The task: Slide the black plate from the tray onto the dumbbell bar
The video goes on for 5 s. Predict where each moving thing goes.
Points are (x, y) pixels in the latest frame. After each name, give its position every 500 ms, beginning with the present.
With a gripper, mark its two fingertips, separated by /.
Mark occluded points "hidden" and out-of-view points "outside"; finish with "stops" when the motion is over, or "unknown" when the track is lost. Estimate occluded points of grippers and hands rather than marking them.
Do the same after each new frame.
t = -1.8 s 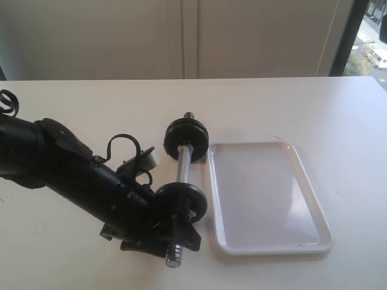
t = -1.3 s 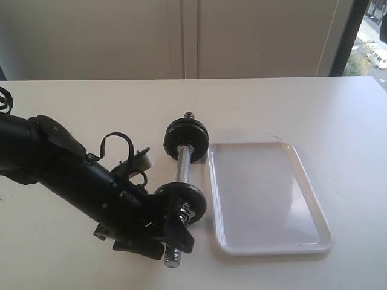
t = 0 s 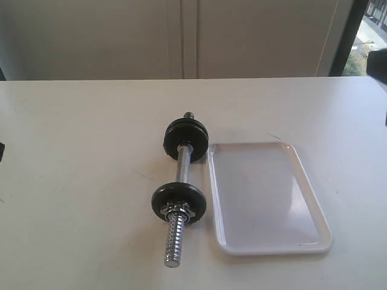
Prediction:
robot's right gripper: (368, 62)/(368, 62) (362, 83)/(362, 82) stops

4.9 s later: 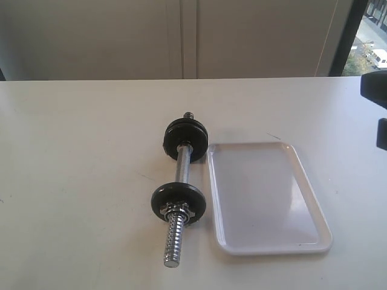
robot's right gripper: (362, 84)/(362, 84) outside outside (379, 244)/(379, 244) outside outside outside outside outside stops

